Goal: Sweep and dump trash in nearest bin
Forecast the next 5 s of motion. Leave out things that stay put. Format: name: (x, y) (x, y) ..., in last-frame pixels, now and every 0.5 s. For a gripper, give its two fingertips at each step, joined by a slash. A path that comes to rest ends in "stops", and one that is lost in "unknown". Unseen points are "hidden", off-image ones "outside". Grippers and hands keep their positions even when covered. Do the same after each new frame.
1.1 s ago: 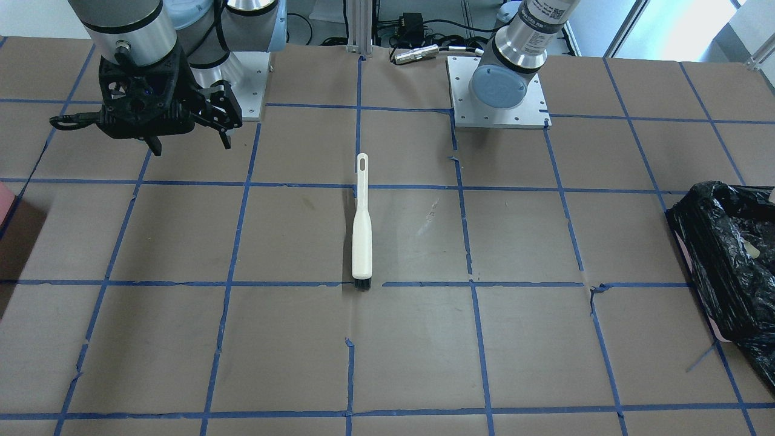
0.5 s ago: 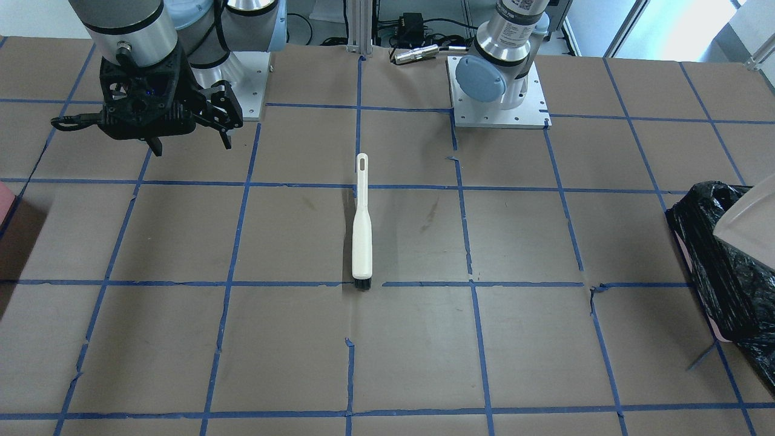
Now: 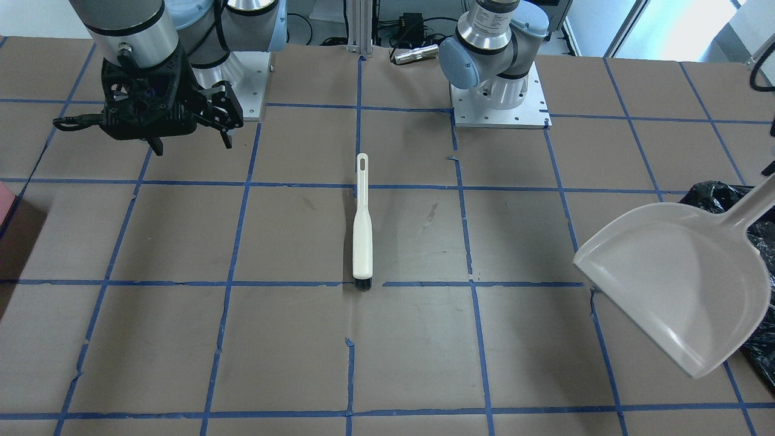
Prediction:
white dustpan: (685, 277) (587, 315) (488, 353) (412, 381) (402, 380) (392, 379) (378, 371) (363, 360) (347, 350) stops
robot's left gripper: outside/(767, 177) (636, 261)/(617, 244) (538, 302)/(518, 288) (459, 314)/(439, 305) (440, 316)/(420, 309) (427, 308)/(407, 303) (405, 298)/(385, 294) (375, 280)/(356, 276) (370, 272)/(353, 268) (381, 263)/(339, 254) (452, 250)/(398, 243)

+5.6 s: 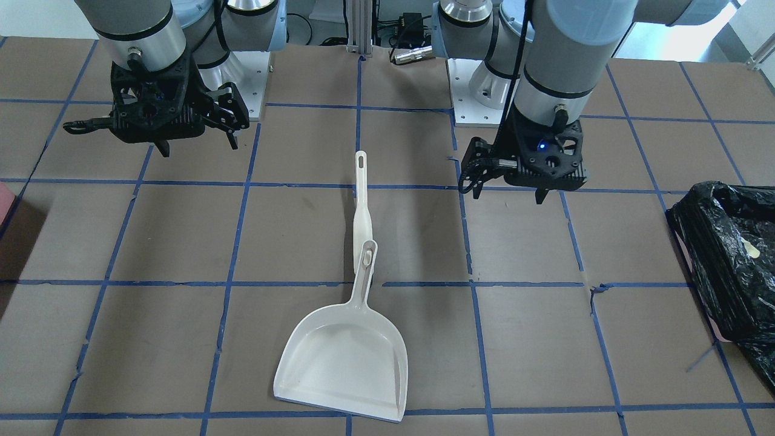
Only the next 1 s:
robot's left gripper: (528, 203)/(472, 198) (571, 153)/(510, 150) (558, 163)/(496, 163)

